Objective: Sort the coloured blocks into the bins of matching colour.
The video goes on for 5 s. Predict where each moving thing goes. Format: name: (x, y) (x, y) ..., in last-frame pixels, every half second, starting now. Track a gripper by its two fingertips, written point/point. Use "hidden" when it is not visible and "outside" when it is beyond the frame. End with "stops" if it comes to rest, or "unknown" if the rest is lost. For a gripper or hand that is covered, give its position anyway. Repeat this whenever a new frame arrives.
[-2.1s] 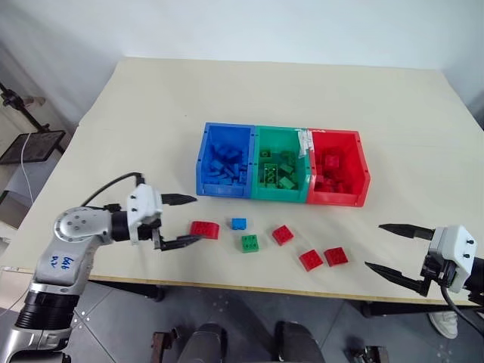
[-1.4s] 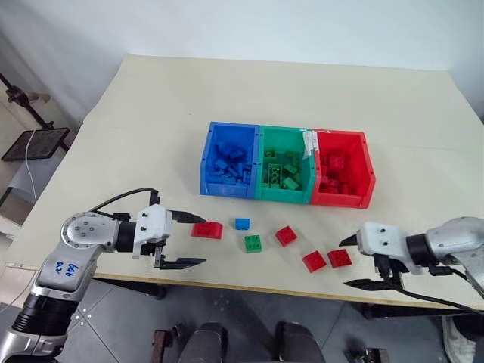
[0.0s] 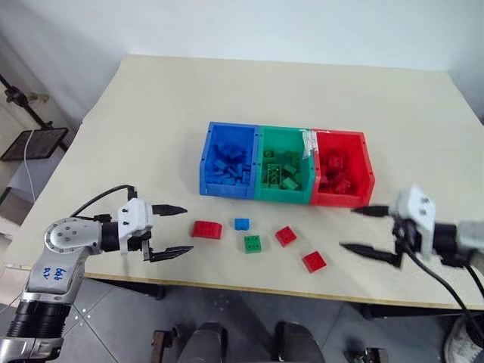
red square block: (312, 260) (310, 258) (308, 256) (310, 233) (321, 191) (328, 168) (326, 167) stops
red square block: (284, 235) (284, 235) (284, 235) (284, 235) (284, 235) (284, 234) (283, 229) (283, 224) (301, 186) (321, 176) (342, 166)
left gripper: (188, 210)/(194, 247) (201, 218)/(205, 256) (208, 222)/(210, 262) (209, 218)/(211, 258) (202, 208)/(209, 245) (194, 203)/(204, 240) (196, 204)/(205, 240) (198, 204)/(206, 241) (196, 193)/(208, 229) (176, 196)/(187, 230) (156, 200)/(166, 232)
right gripper: (350, 210)/(339, 244) (345, 233)/(340, 263) (319, 243)/(319, 265) (317, 230)/(313, 250) (338, 201)/(325, 225) (365, 203)/(350, 232) (335, 207)/(324, 232) (305, 211)/(299, 231) (307, 188)/(299, 205) (325, 208)/(318, 236) (343, 228)/(338, 267)

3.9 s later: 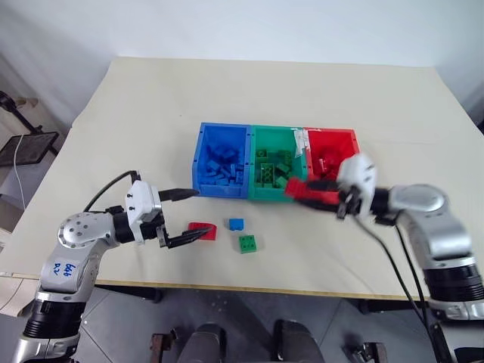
red square block: (296, 188) (317, 178) (338, 168) (346, 167) stops
green square block: (251, 244) (251, 244) (251, 244) (251, 244) (251, 244) (255, 226) (262, 198) (268, 169) stops
small blue block: (240, 224) (240, 224) (240, 224) (240, 224) (235, 225) hidden hidden (228, 227) stops
left gripper: (200, 192)/(212, 228) (180, 196)/(191, 230) (160, 199)/(170, 232) (234, 213)/(240, 247) (244, 218)/(247, 253) (259, 205)/(262, 236) (272, 174)/(280, 207) (286, 142)/(297, 178) (253, 172)/(265, 205) (236, 200)/(245, 230) (232, 215)/(238, 238)
right gripper: (303, 184)/(295, 199) (321, 204)/(315, 230) (340, 224)/(334, 261) (341, 226)/(336, 265) (337, 229)/(330, 270) (344, 219)/(332, 258) (360, 203)/(338, 239) (375, 188)/(344, 219) (354, 199)/(331, 235) (335, 213)/(321, 253) (328, 224)/(317, 264)

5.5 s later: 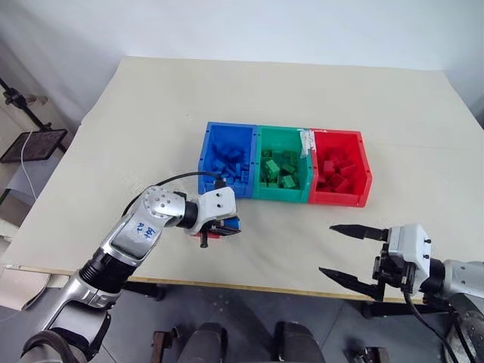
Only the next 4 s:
small blue block: (231, 223) (227, 173) (224, 175) (226, 175) (228, 175) hidden hidden hidden (219, 175)
long curved red block: (205, 230) (205, 230) (205, 230) (205, 230) (205, 230) (257, 197) (341, 139) (333, 157) (321, 161)
left gripper: (237, 218)/(241, 231) (241, 146)/(250, 157) (197, 151)/(214, 177) (201, 183)/(209, 212) (205, 215)/(203, 246) (254, 190)/(256, 213) (334, 134)/(341, 154) (334, 138)/(344, 162) (255, 133)/(263, 169)
right gripper: (329, 228)/(318, 268) (343, 203)/(322, 240) (343, 200)/(324, 239) (335, 213)/(322, 253) (327, 227)/(320, 268) (344, 229)/(329, 266) (376, 221)/(348, 250) (396, 206)/(357, 224) (352, 207)/(329, 240)

